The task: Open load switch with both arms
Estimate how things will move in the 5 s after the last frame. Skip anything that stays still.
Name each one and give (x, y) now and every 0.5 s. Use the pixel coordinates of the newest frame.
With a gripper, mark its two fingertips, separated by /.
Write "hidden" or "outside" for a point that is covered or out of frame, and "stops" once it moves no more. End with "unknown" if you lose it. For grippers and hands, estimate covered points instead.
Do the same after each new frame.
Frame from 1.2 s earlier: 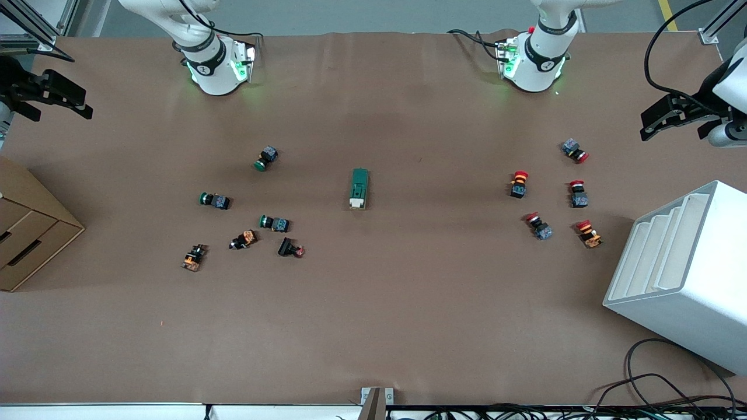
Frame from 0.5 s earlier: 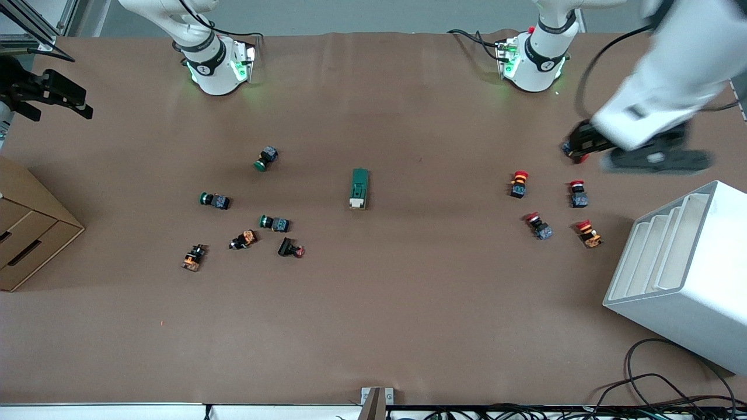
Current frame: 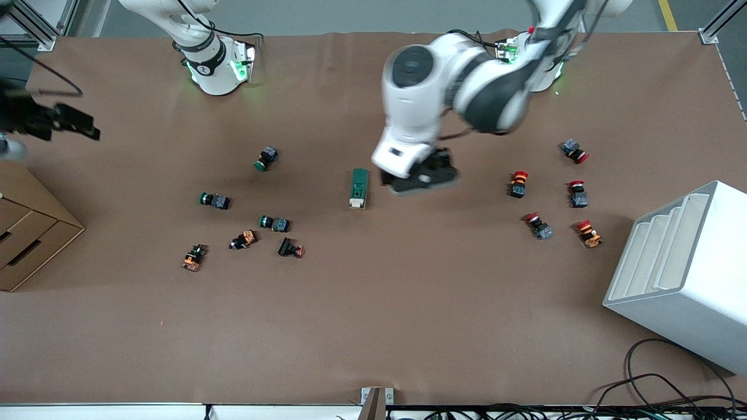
robot's left gripper: (396, 188)/(433, 180) (338, 172)/(370, 164) (339, 171)/(368, 167) (348, 168)/(376, 167) (344, 167)/(371, 169) (348, 171)/(375, 172) stops
robot's right gripper: (53, 137)/(98, 136) (99, 169)/(139, 177) (217, 166)/(243, 195) (296, 188)/(302, 222) (340, 191)/(340, 222) (357, 179)/(358, 209) (355, 169)/(357, 199) (355, 159)/(357, 188) (356, 153)/(359, 183) stops

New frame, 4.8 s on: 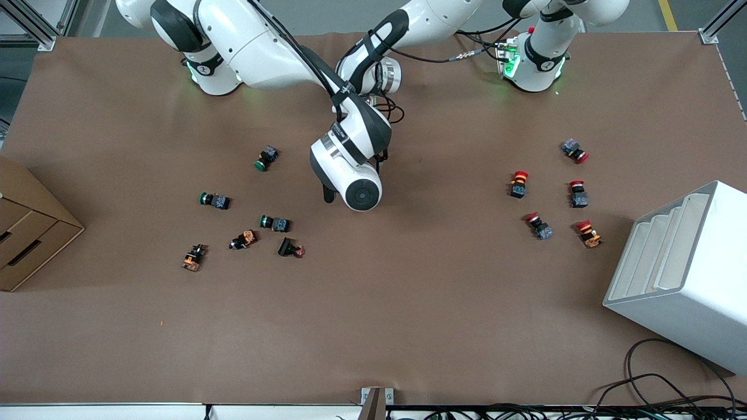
robot's left gripper: (349, 173)/(377, 174) (350, 173)/(377, 174) (350, 173)/(377, 174) (349, 173)/(376, 174) (348, 173)/(376, 174) (346, 172)/(374, 171) (342, 165)/(373, 160) (388, 182)/(424, 170) (486, 212)/(528, 195) (538, 209)/(585, 198) (617, 177)/(668, 173)
robot's right gripper: (357, 150)/(360, 179) (357, 150)/(360, 179) (363, 149)/(367, 179) (353, 164)/(363, 194) (269, 213)/(295, 237) (150, 228)/(189, 236) (55, 206)/(98, 209) (44, 195)/(88, 197) (33, 186)/(79, 188) (41, 193)/(89, 193) (42, 190)/(90, 189)

